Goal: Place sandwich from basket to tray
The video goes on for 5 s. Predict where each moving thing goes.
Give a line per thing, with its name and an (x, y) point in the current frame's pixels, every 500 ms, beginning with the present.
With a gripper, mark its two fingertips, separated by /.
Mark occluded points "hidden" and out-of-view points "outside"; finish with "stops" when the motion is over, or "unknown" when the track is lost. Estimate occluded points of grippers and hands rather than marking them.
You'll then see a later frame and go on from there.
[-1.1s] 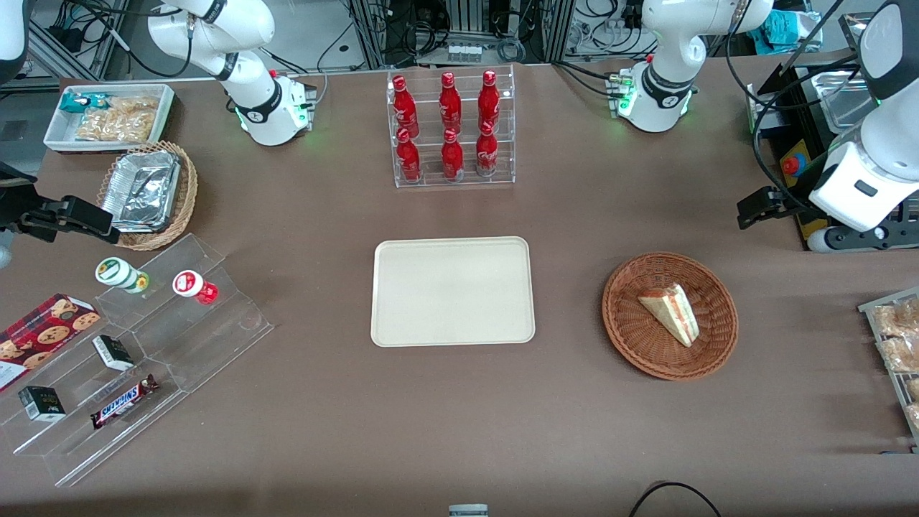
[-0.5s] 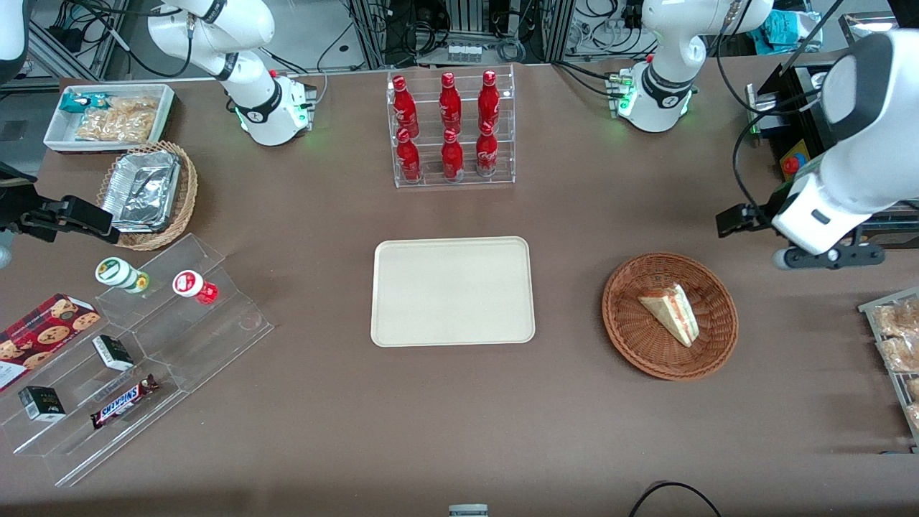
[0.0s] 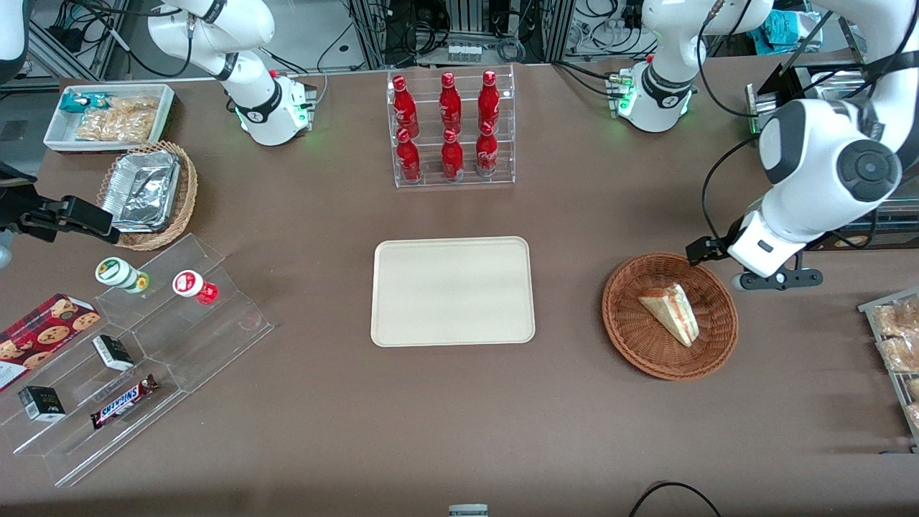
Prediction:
triangular sandwich: (671, 313) (671, 313) (671, 313) (671, 314) (671, 315) (636, 311) (552, 310) (493, 305) (460, 298) stops
gripper: (694, 261)/(739, 258) (685, 279)/(719, 259) (677, 296)/(701, 268) (655, 311)/(678, 283) (652, 308)/(667, 293) (642, 290)/(648, 287) (542, 283)/(548, 283) (487, 279)/(493, 279) (456, 275)/(462, 275) (454, 271)/(460, 271) (444, 272)/(468, 270)

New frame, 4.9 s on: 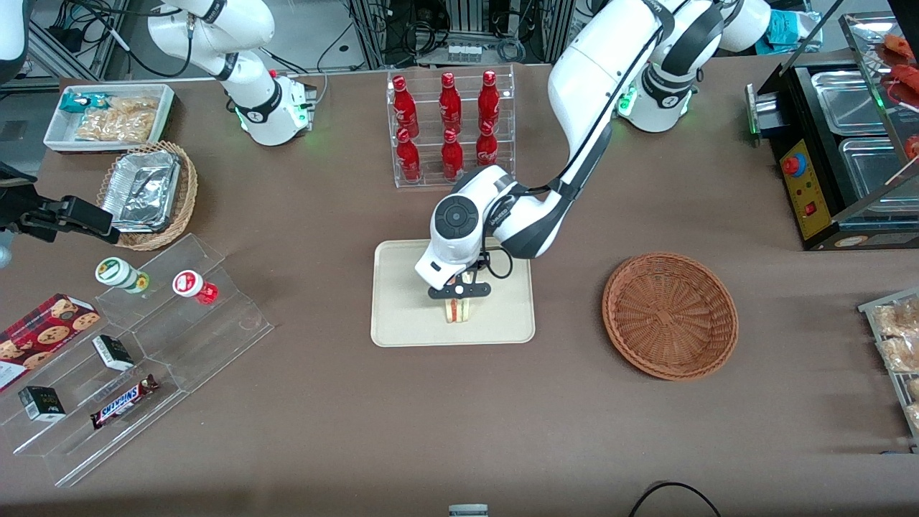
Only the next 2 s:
gripper: (447, 272)/(466, 270) (445, 266)/(485, 259) (511, 279)/(552, 265) (592, 271)/(637, 262) (669, 234)/(716, 232)

